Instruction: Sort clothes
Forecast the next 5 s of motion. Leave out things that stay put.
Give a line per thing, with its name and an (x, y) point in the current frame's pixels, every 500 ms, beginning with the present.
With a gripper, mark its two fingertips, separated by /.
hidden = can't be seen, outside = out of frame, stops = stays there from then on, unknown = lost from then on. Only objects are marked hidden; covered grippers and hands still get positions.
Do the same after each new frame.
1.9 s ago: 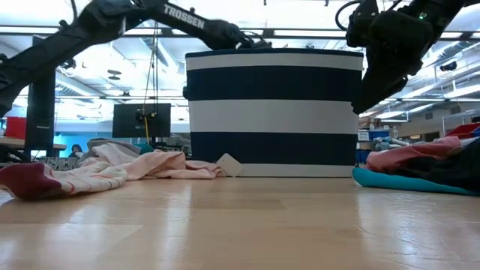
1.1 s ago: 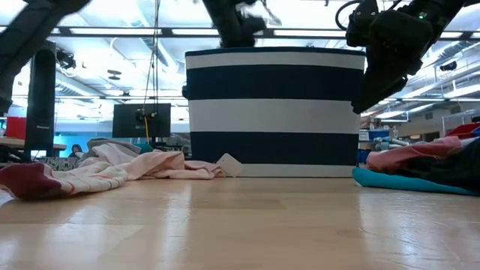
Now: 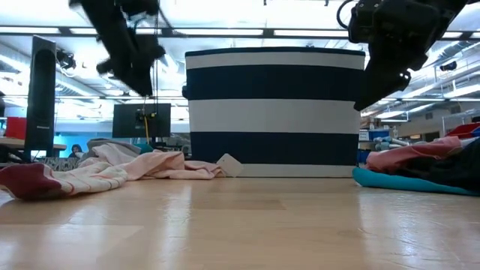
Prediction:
navy and white striped basket: (275, 113) (275, 113) (275, 113) (275, 113) (275, 113) (275, 113) (275, 113) (275, 113) (269, 111) (261, 109) (260, 110)
small teal sock: (143, 154) (143, 154) hidden (137, 144) (161, 70) (201, 37) (234, 49) (237, 58) hidden hidden hidden
robot's left gripper: (145, 96)/(151, 96) (147, 136)/(154, 136) (139, 158)/(142, 158) (136, 134)/(136, 134) (157, 48)/(158, 48) (201, 13)/(201, 13) (240, 24)/(240, 23) (232, 45)/(235, 40) (185, 73)/(189, 71) (174, 60)/(178, 57) (129, 107)/(133, 106)
robot's right gripper: (355, 101)/(356, 109) (355, 102)/(355, 110) (355, 102)/(355, 110) (355, 102)/(355, 110) (348, 100)/(350, 108) (344, 99)/(345, 107) stops

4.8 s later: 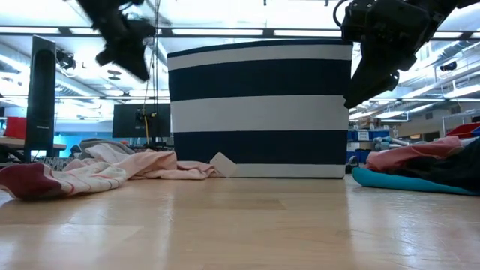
gray cloth: (103, 154) (103, 154) (103, 154) (103, 154) (103, 154) (104, 152) (116, 138) (137, 91) (171, 15) (250, 26) hidden
robot's left gripper: (145, 81)/(148, 79) (120, 132)/(124, 132) (114, 144)/(114, 144) (122, 135)/(123, 135) (121, 141)/(125, 141) (112, 145)/(115, 148) (125, 120)/(125, 120) (154, 55)/(154, 55) outside outside outside

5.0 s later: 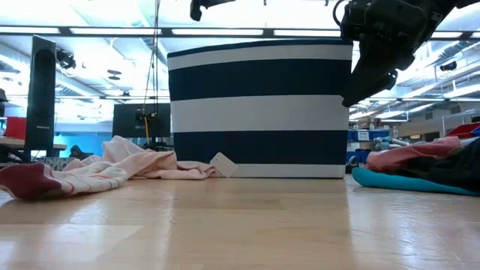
salmon pink cloth: (413, 156) (413, 156) (413, 156) (413, 156) (407, 153) (388, 71) (354, 29) (306, 31) (271, 51) hidden hidden
pale pink cloth: (116, 155) (116, 155) (116, 155) (116, 155) (116, 155) (116, 155) (116, 155) (116, 155) (116, 155) (116, 156) (121, 141)
robot's left gripper: outside outside (144, 33)/(148, 23) (140, 63)/(143, 53) (138, 75)/(141, 65) (124, 108)/(129, 101) (125, 121)/(132, 116) (126, 123)/(133, 118) (120, 131)/(126, 128) (117, 125)/(125, 123) (115, 145)/(124, 143)
robot's right gripper: (344, 98)/(344, 106) (392, 118)/(394, 120) (427, 101)/(436, 102) (415, 135)/(426, 133) (407, 165)/(409, 165) (391, 44)/(392, 45) outside (289, 2)/(290, 3) (275, 39)/(279, 41) (323, 13)/(329, 20) outside/(356, 2)

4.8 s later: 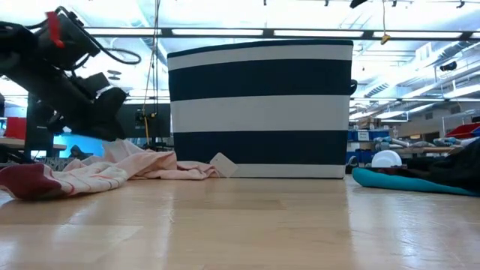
pale pink cloth: (116, 156) (128, 119) (140, 81) (149, 51) hidden hidden hidden hidden hidden hidden hidden
robot's left gripper: (115, 138)/(124, 135) (118, 153)/(120, 153) (154, 77)/(154, 77) outside outside (212, 35)/(212, 35) (233, 88)/(235, 87) (236, 64)/(241, 57) (198, 27)/(202, 21) (159, 22)/(162, 13) (149, 46)/(151, 36)
robot's right gripper: outside/(351, 7) (363, 1)/(368, 12) (393, 72)/(402, 76) (380, 139)/(390, 142) (375, 136)/(383, 138) (375, 136)/(383, 137) (374, 135)/(382, 137) (374, 136)/(382, 138) (392, 112)/(399, 118) (464, 109)/(474, 114) outside

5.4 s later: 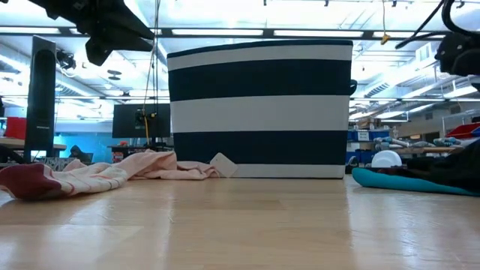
white sock: hidden hidden hidden hidden hidden hidden hidden (459, 110) (394, 78) (312, 40) (281, 35)
turquoise garment: (415, 182) (415, 182) (415, 182) (415, 182) (415, 182) (415, 182) (407, 182) stops
robot's right gripper: outside outside outside outside outside outside outside/(473, 155) (475, 123)/(475, 123) (385, 17)/(385, 18) outside (283, 35)/(286, 37)

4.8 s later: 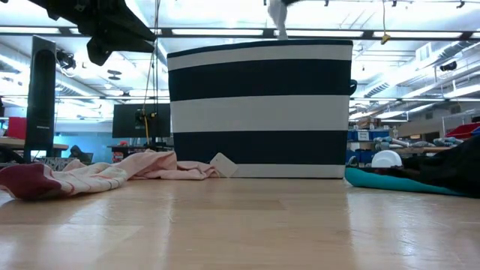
light gray sock with dark toe: hidden hidden hidden hidden hidden hidden hidden hidden (153, 39) (221, 49) hidden
robot's left gripper: (153, 49)/(155, 39) (147, 61)/(149, 52) (135, 58)/(136, 47) (76, 115)/(78, 109) (25, 143)/(27, 138) outside outside (37, 93)/(37, 93) outside (224, 9)/(225, 9) (216, 23)/(220, 20)
robot's right gripper: (279, 5)/(280, 6) (291, 45)/(297, 50) (323, 9)/(327, 19) (339, 2)/(339, 20) (350, 18)/(349, 38) (358, 21)/(356, 40) (357, 20)/(355, 40) (360, 30)/(357, 47) (358, 32)/(355, 49) (360, 32)/(356, 50) (362, 35)/(358, 52)

